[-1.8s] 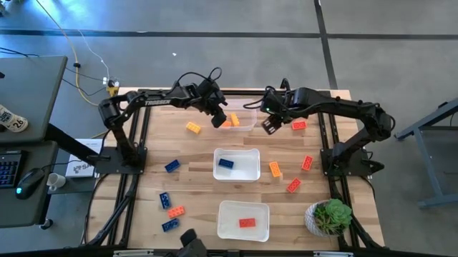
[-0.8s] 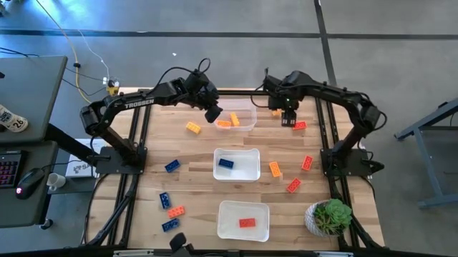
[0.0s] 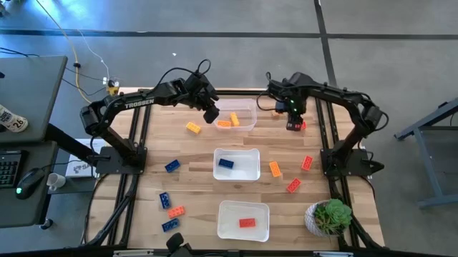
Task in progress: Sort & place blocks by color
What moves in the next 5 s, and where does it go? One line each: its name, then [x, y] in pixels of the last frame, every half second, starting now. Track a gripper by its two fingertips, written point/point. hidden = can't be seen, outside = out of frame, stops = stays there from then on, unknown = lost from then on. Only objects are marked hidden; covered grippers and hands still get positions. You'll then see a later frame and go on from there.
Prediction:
red block: [298, 125] [298, 125] [298, 125] [299, 125] [300, 127] [302, 133] [295, 139] [272, 144] [253, 152] [248, 161] [247, 165]
robot's left gripper: [214, 104]/[218, 110] [214, 104]/[218, 110] [214, 104]/[218, 110] [214, 104]/[218, 110] [214, 104]/[218, 110] [212, 106]/[216, 112] [213, 108]/[217, 115] [220, 124]/[221, 131] [225, 142]/[226, 150] [237, 162]/[236, 169] [240, 164]/[241, 171]
robot's right gripper: [298, 124]/[300, 116] [299, 130]/[299, 122] [298, 129]/[296, 120] [296, 131]/[295, 123] [298, 133]/[298, 126] [303, 137]/[304, 133] [292, 141]/[295, 138] [267, 143]/[270, 141] [249, 153]/[250, 149] [244, 165]/[245, 161] [244, 168]/[244, 164]

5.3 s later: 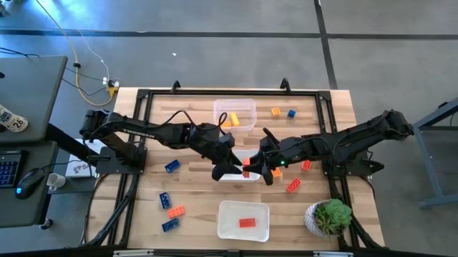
red block: [246, 167] [245, 165] [244, 163] [243, 165] [236, 182] [233, 204] [235, 207] [235, 208] [236, 209] [244, 214] [248, 214]
robot's left gripper: [242, 165]/[242, 172] [244, 164]/[244, 172] [244, 162]/[245, 169] [244, 166]/[244, 170] [235, 186]/[235, 191] [232, 208]/[232, 213] [233, 208]/[233, 213] [232, 209]/[232, 215] [232, 209]/[232, 216] [232, 207]/[233, 216] [234, 201]/[234, 210]
robot's right gripper: [243, 168]/[244, 164] [242, 164]/[243, 161] [241, 162]/[242, 158] [241, 164]/[243, 159] [242, 165]/[244, 159] [247, 160]/[252, 155] [266, 161]/[274, 158] [269, 169]/[277, 165] [270, 171]/[278, 167] [271, 169]/[278, 165] [273, 172]/[281, 169]

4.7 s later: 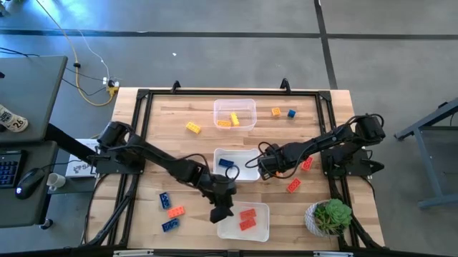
yellow block: [275, 169] hidden hidden hidden hidden hidden [253, 88] [247, 100] [244, 107] stops
robot's left gripper: [233, 207]/[233, 216] [236, 193]/[235, 201] [228, 154]/[229, 163] [222, 126]/[225, 134] [209, 106]/[214, 113] [201, 97]/[206, 103] [190, 110]/[196, 116] [184, 124]/[190, 130] [180, 141]/[185, 148] [170, 148]/[176, 155] [169, 156]/[174, 163]
robot's right gripper: [271, 170]/[279, 166] [273, 173]/[281, 169] [275, 171]/[279, 169] [279, 159]/[283, 158] [277, 135]/[281, 135] [261, 105]/[264, 104] [250, 93]/[253, 91] [244, 107]/[247, 105] [242, 112]/[245, 110] stops

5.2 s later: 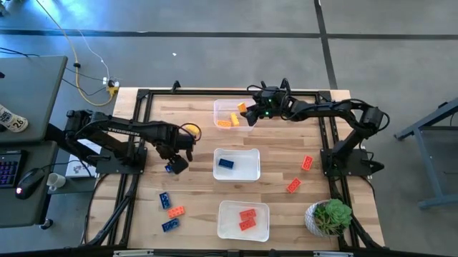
yellow block: [243, 108] [247, 114] [250, 119] hidden hidden [250, 119] stops
blue block: [172, 166] [172, 166] [172, 167] [171, 168] [177, 161] [191, 149] [209, 142] [222, 148] [225, 155] [224, 159] [224, 161]
robot's left gripper: [169, 157]/[174, 164] [170, 159]/[175, 167] [169, 163]/[174, 171] [170, 165]/[173, 172] [173, 163]/[174, 165] [191, 149]/[193, 152] [214, 140]/[215, 143] [228, 150]/[228, 152] [227, 155]/[228, 160] [232, 150]/[233, 155] [237, 141]/[237, 147]
robot's right gripper: [241, 114]/[245, 110] [240, 113]/[245, 109] [240, 113]/[245, 109] [240, 113]/[245, 109] [238, 109]/[242, 105] [233, 98]/[237, 93] [241, 93]/[247, 88] [252, 97]/[259, 94] [267, 115]/[275, 110] [282, 135]/[289, 128] [290, 162]/[294, 154]

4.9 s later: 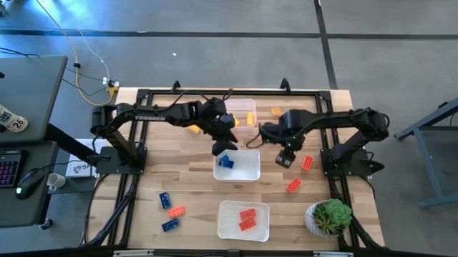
red block: [293, 186] [293, 186] [293, 186] hidden hidden hidden hidden [272, 189] [265, 205] [261, 214] [252, 216]
robot's left gripper: [237, 142]/[237, 149] [238, 138]/[238, 144] [238, 138]/[238, 144] [238, 138]/[238, 144] [238, 138]/[238, 144] [228, 135]/[231, 141] [208, 135]/[211, 142] [187, 138]/[191, 146] [178, 150]/[182, 158] [166, 169]/[171, 177] [152, 182]/[157, 191]
robot's right gripper: [289, 158]/[294, 150] [296, 176]/[295, 166] [297, 184]/[291, 175] [298, 190]/[292, 182] [297, 191]/[291, 183] [292, 192]/[290, 187] [285, 190]/[284, 185] [271, 191]/[270, 185] [265, 209]/[263, 204] [263, 220]/[258, 216] [257, 223]/[252, 219]

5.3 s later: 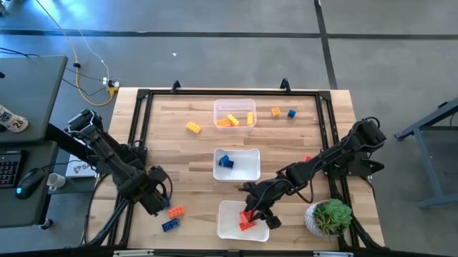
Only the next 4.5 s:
red block: [248, 214] [236, 220] [232, 220] stops
robot's left gripper: [145, 182]/[150, 191] [147, 182]/[146, 192] [151, 180]/[147, 190] [166, 186]/[158, 196] [166, 195]/[156, 202] [170, 196]/[160, 203] [169, 196]/[159, 203] [168, 196]/[163, 199] [169, 194]/[165, 197] [179, 180]/[177, 185]
robot's right gripper: [249, 221]/[245, 214] [243, 217]/[241, 208] [236, 214]/[236, 205] [234, 211]/[234, 202] [234, 211]/[234, 202] [234, 211]/[234, 202] [234, 211]/[235, 202] [234, 211]/[235, 202] [233, 208]/[234, 199] [227, 194]/[230, 187]

